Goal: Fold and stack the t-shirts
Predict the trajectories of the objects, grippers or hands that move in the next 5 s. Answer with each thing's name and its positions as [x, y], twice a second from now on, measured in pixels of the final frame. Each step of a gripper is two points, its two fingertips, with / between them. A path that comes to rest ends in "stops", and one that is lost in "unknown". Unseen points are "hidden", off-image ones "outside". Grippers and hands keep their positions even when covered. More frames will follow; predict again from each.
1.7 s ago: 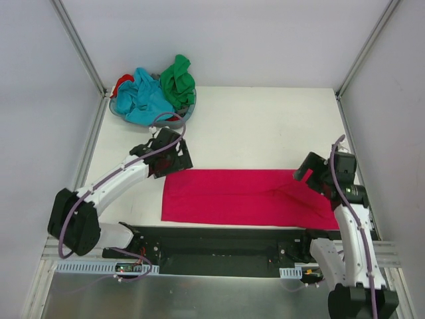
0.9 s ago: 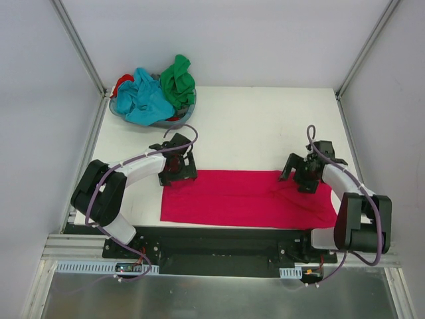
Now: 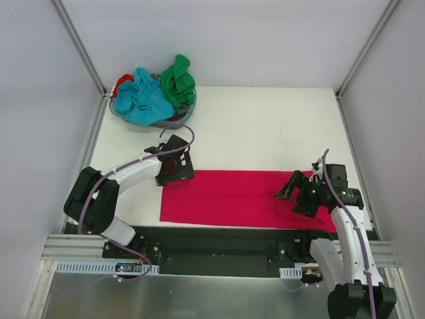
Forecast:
magenta t-shirt: [248, 199] [247, 192] [244, 167] [243, 154] [243, 154] [243, 154] [243, 154] [243, 154] [242, 155] [238, 164] [239, 164]
robot's left gripper: [169, 183]/[190, 178] [168, 189]/[189, 183] [190, 203]/[211, 200] [207, 205]/[229, 205] [187, 192]/[209, 191] [177, 196]/[195, 194] [184, 193]/[192, 191] [193, 192]/[193, 192] [192, 193]/[192, 193] [181, 204]/[181, 204] [181, 195]/[181, 195]
robot's right gripper: [275, 197]/[292, 209] [276, 190]/[291, 206] [272, 128]/[286, 139] [258, 112]/[272, 118] [261, 117]/[281, 117] [230, 210]/[245, 195] [223, 217]/[237, 200] [225, 218]/[237, 202] [230, 220]/[233, 214] [221, 230]/[221, 230] [222, 223]/[222, 223]

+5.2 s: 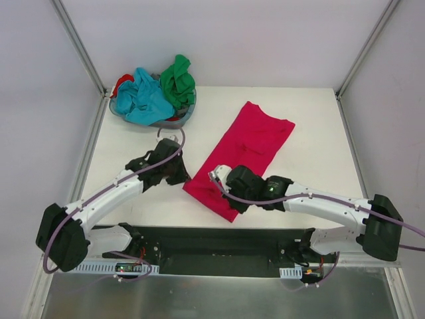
magenta t-shirt: [240, 161] [244, 152] [244, 150] [244, 150] [244, 150] [244, 150] [245, 150] [238, 162] [224, 181] [214, 191] [217, 185]
robot's left gripper: [190, 178]/[190, 178] [210, 141]/[210, 141] [219, 133]/[219, 133] [213, 137]/[230, 134] [192, 141]/[213, 138] [193, 165]/[206, 161] [201, 167]/[203, 167] [194, 174]/[194, 174] [167, 174]/[167, 174] [163, 166]/[163, 166] [193, 144]/[193, 144]
robot's right gripper: [231, 205]/[231, 205] [251, 170]/[251, 170] [255, 162]/[255, 162] [260, 155]/[263, 155] [241, 157]/[261, 151] [230, 199]/[245, 185] [234, 204]/[246, 191] [237, 203]/[238, 203] [200, 225]/[200, 225] [202, 214]/[202, 214] [233, 192]/[233, 192]

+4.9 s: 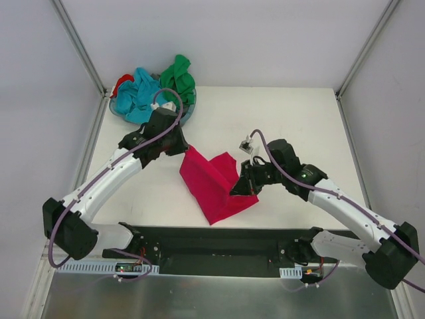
magenta t-shirt: [216, 185] [220, 185] [222, 186] [222, 186] [223, 187] [221, 193] [219, 195] [220, 189] [249, 155] [276, 125] [295, 114]
robot's left gripper: [188, 146]/[188, 146] [214, 145]/[214, 145] [214, 142]/[234, 142] [199, 162]/[220, 162] [194, 177]/[214, 175] [190, 202]/[210, 196] [179, 191]/[200, 186] [173, 190]/[195, 185] [170, 184]/[191, 179] [163, 177]/[185, 170] [165, 173]/[187, 166]
robot's right gripper: [230, 193]/[230, 193] [246, 193]/[247, 193] [249, 192]/[267, 194] [237, 203]/[251, 201] [239, 203]/[256, 207] [243, 201]/[261, 207] [238, 203]/[253, 207] [241, 197]/[241, 197] [268, 155]/[268, 155] [303, 122]/[303, 122] [315, 118]/[315, 118]

